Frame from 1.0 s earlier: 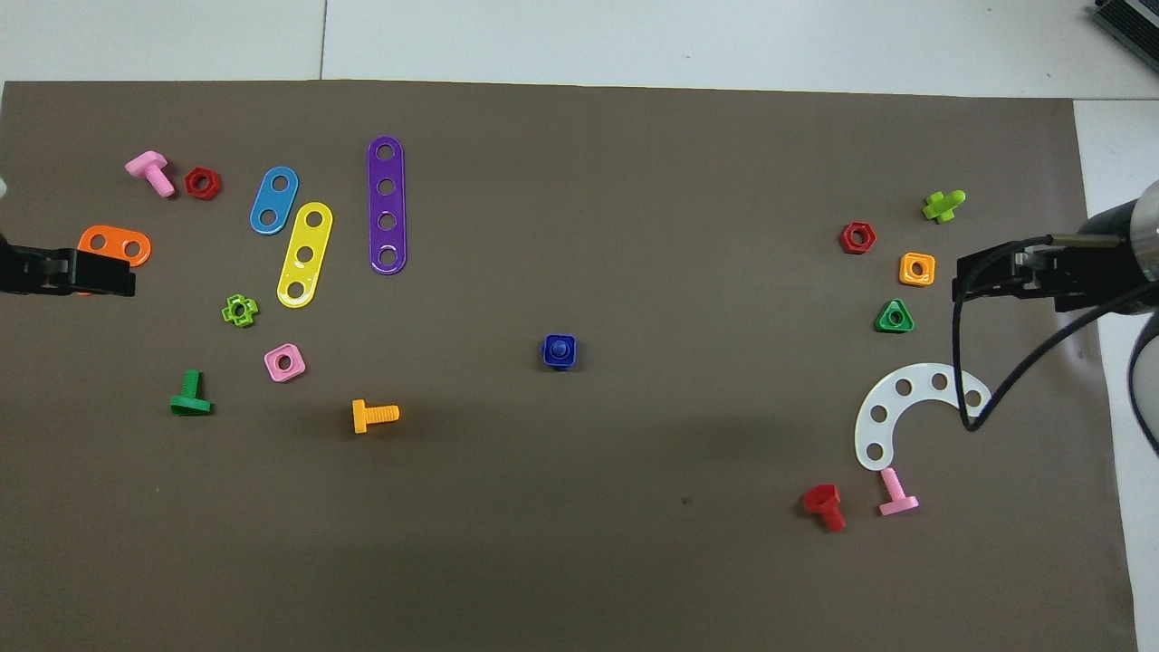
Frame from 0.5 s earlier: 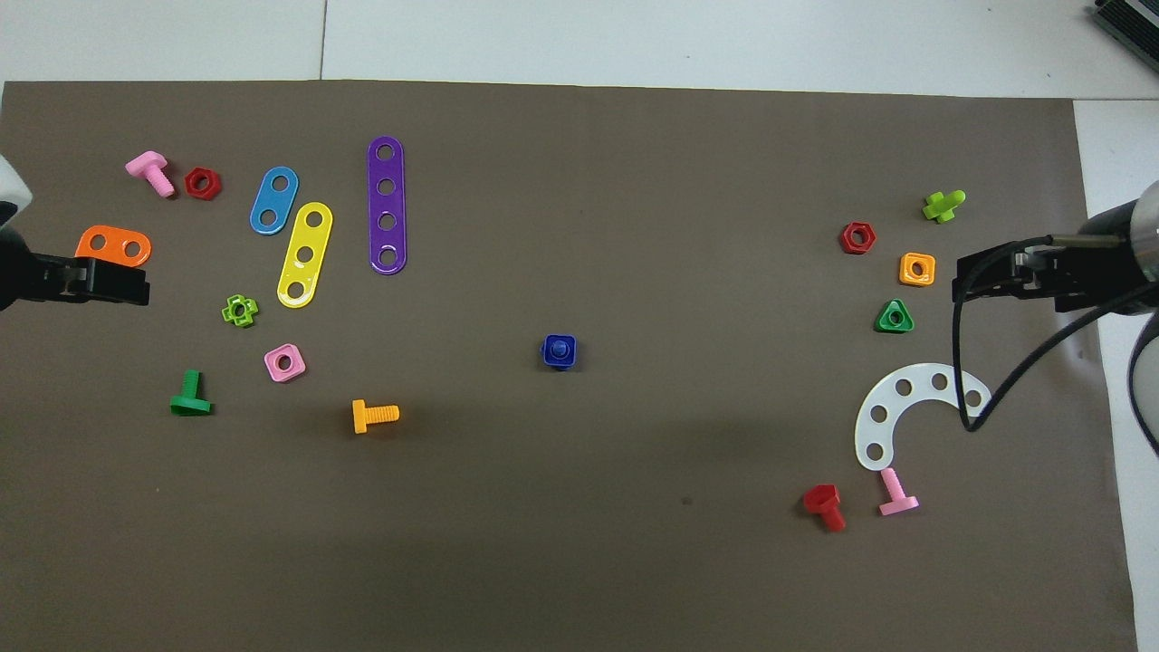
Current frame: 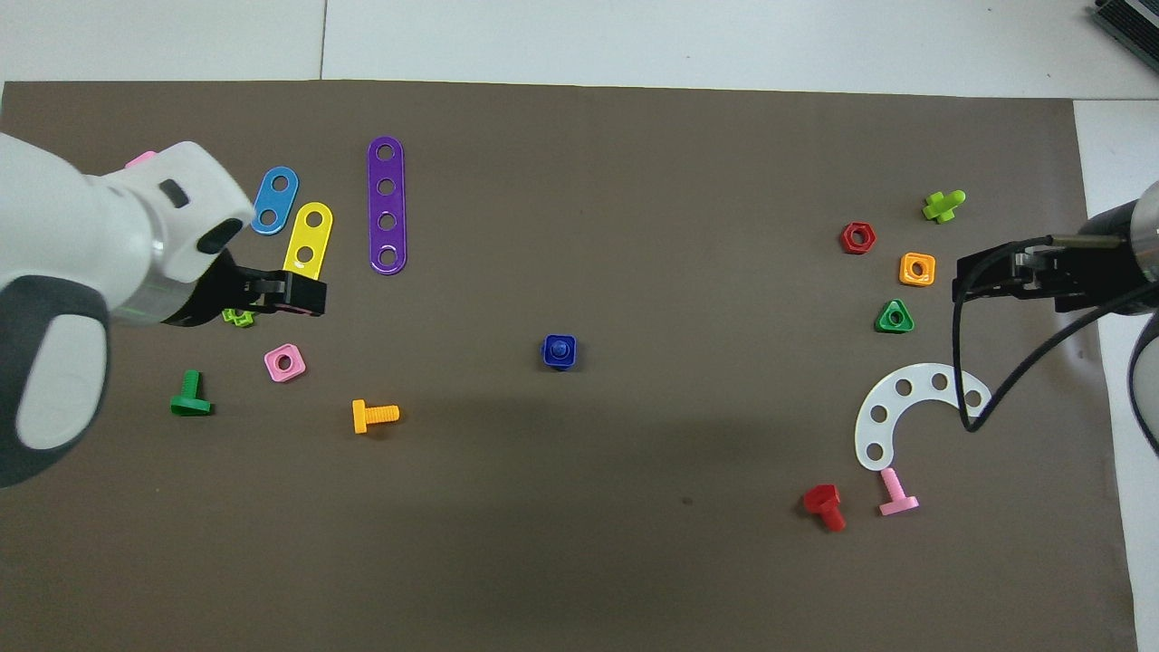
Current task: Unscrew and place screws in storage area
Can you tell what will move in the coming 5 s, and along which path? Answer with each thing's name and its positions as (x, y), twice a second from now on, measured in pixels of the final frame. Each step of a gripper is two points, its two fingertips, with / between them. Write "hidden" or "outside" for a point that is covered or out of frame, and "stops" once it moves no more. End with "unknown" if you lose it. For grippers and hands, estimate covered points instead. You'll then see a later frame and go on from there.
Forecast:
blue square nut: (560, 351) (560, 351) (560, 351) (560, 351) (560, 351) hidden hidden (444, 288) (367, 287) (360, 310) (360, 310)
robot's left gripper: (356, 302)/(271, 298) (545, 303)/(470, 306) (596, 325)/(530, 325) (580, 326)/(518, 322) (577, 341)/(524, 337) (567, 342)/(536, 339) (562, 332)/(529, 331) (445, 265)/(411, 268) (377, 281)/(347, 281) (381, 299)/(326, 296) (267, 296)/(198, 298)
robot's right gripper: (1054, 301)/(958, 293) (1054, 301)/(958, 293) (1054, 301)/(958, 293) (1054, 301)/(958, 293) (1054, 301)/(958, 293) (1054, 301)/(958, 293) (1054, 301)/(958, 293) (1013, 290)/(918, 288) (850, 291)/(764, 289) (680, 304)/(607, 304) (603, 333)/(539, 336)

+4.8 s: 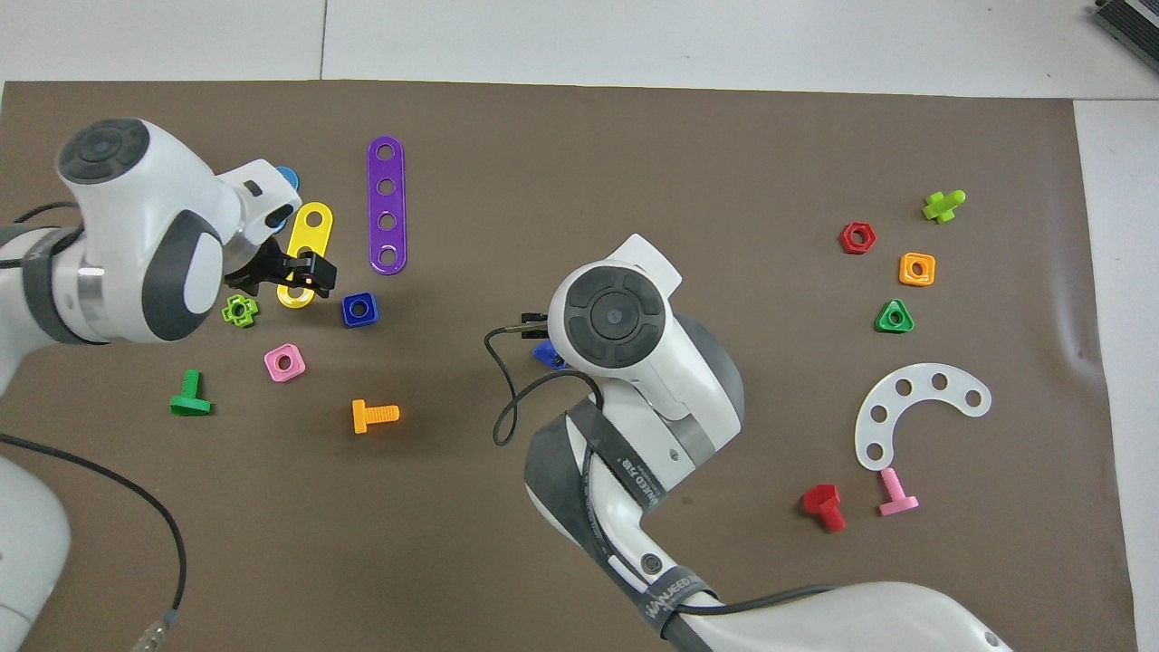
blue triangular-head screw: (552, 353) hidden hidden hidden hidden (766, 288) (813, 306) stops
robot's left gripper: (324, 291)/(258, 290) (180, 318)/(107, 326) (111, 307)/(25, 313) (74, 284)/outside (94, 285)/outside (69, 277)/outside (54, 275)/outside (68, 280)/outside (80, 288)/outside (85, 297)/outside (85, 297)/outside
robot's right gripper: (619, 326)/(552, 328) (590, 337)/(531, 341) (580, 342)/(538, 346) (566, 344)/(551, 345) (610, 309)/(597, 308) (757, 273)/(743, 271) (827, 294)/(814, 292) (846, 298)/(804, 292) (914, 282)/(842, 268) (1020, 282)/(928, 263) (1084, 283)/(982, 269)

